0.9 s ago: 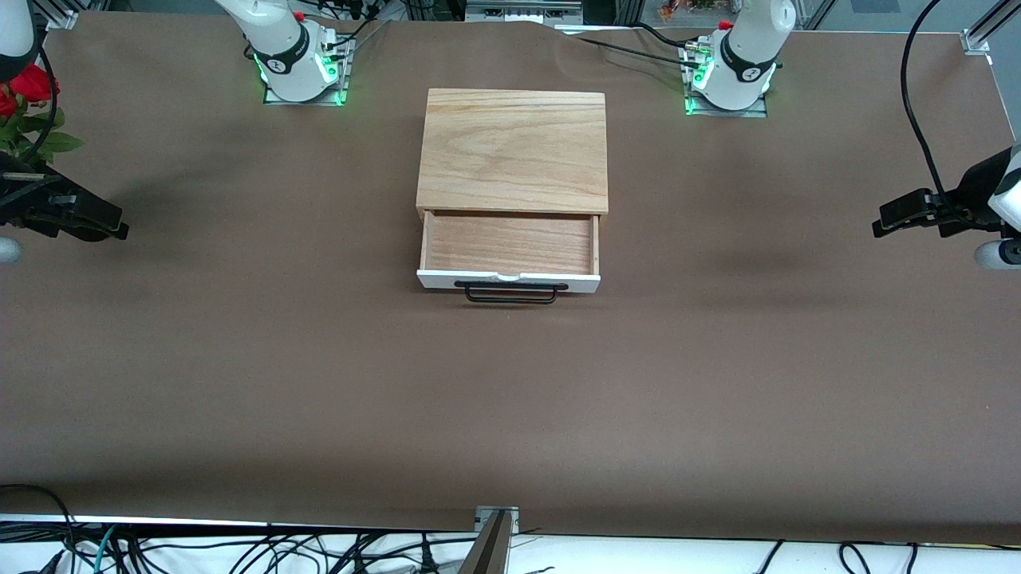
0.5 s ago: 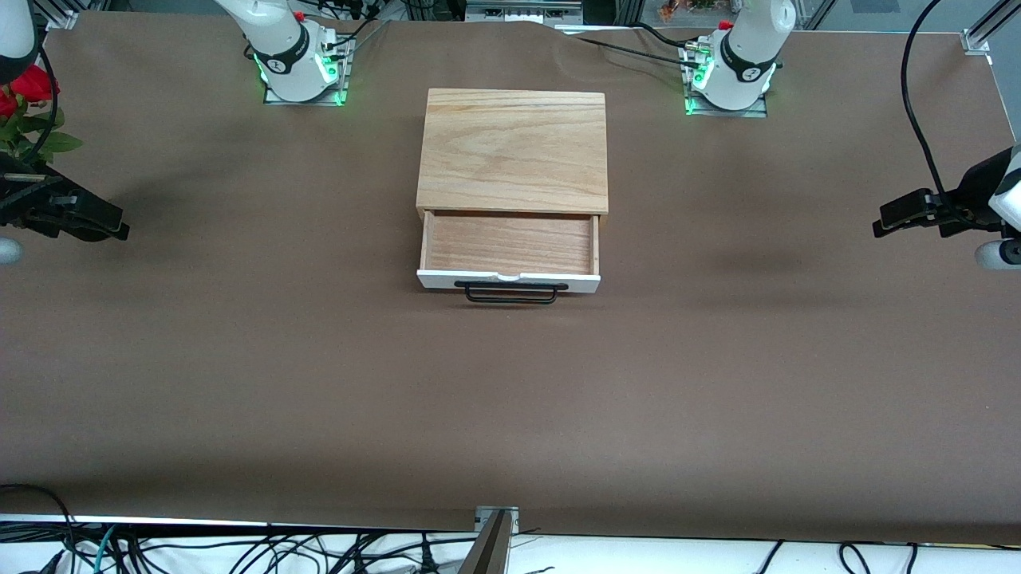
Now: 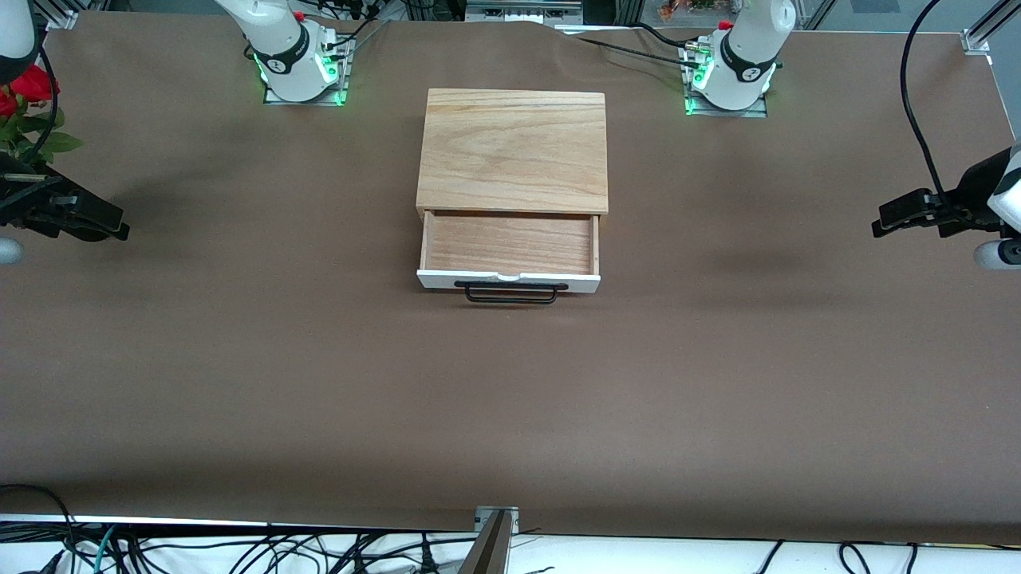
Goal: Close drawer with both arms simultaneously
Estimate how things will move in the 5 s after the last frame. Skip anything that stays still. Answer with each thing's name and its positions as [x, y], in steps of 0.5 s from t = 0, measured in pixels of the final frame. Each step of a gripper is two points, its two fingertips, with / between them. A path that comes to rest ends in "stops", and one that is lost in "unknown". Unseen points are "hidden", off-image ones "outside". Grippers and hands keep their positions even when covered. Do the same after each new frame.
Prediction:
robot's left gripper: [876, 230]/[937, 230] [866, 233]/[927, 234] [872, 234]/[933, 233] [872, 234]/[933, 233] [859, 237]/[919, 238] [783, 263]/[839, 267] [770, 265]/[825, 269] [744, 263]/[795, 268] [651, 284]/[693, 288] [581, 305]/[619, 303] [541, 298]/[580, 293]
robot's right gripper: [60, 232]/[124, 234] [60, 232]/[124, 234] [60, 232]/[124, 234] [60, 232]/[124, 234] [70, 236]/[133, 237] [175, 284]/[229, 279] [289, 328]/[339, 315] [359, 338]/[403, 325] [398, 326]/[441, 311] [419, 316]/[461, 300] [420, 307]/[461, 290]

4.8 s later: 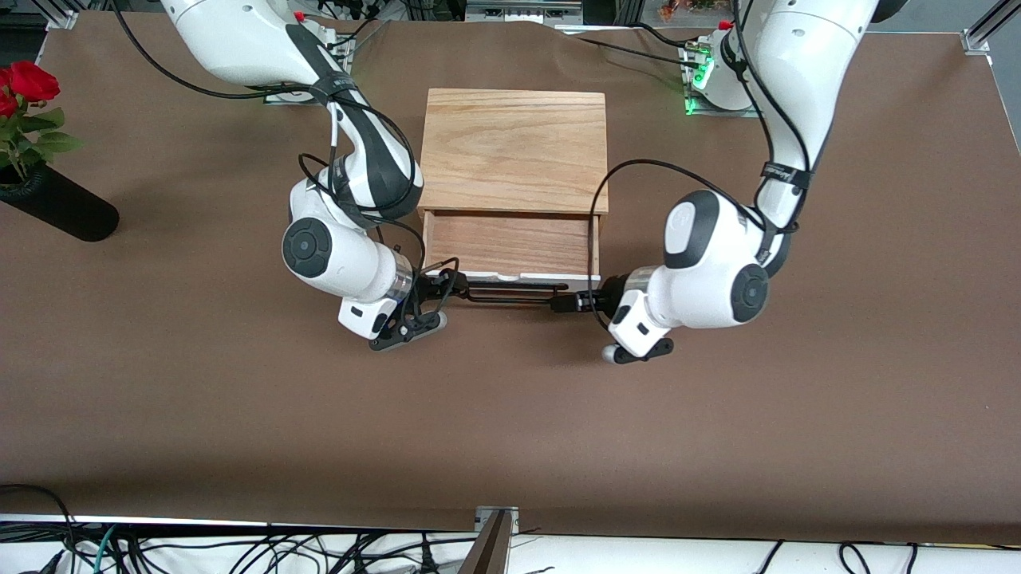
white-fronted wooden drawer with black handle: [509, 246] [509, 244] [510, 235] [512, 218] [512, 203] [512, 194] stops
robot's left gripper: [552, 303]/[591, 299] [541, 294]/[580, 290] [541, 278]/[581, 278] [542, 255]/[582, 258] [547, 233]/[588, 237] [549, 220]/[591, 226] [592, 247]/[634, 249] [697, 260]/[745, 270] [825, 244]/[884, 248] [871, 208]/[934, 208] [862, 207]/[923, 205]
robot's right gripper: [421, 312]/[462, 295] [420, 304]/[462, 288] [422, 293]/[463, 276] [422, 277]/[462, 259] [423, 256]/[462, 237] [418, 239]/[457, 220] [425, 236]/[463, 216] [427, 245]/[466, 224] [370, 300]/[413, 281] [274, 328]/[323, 317] [164, 326]/[224, 320]

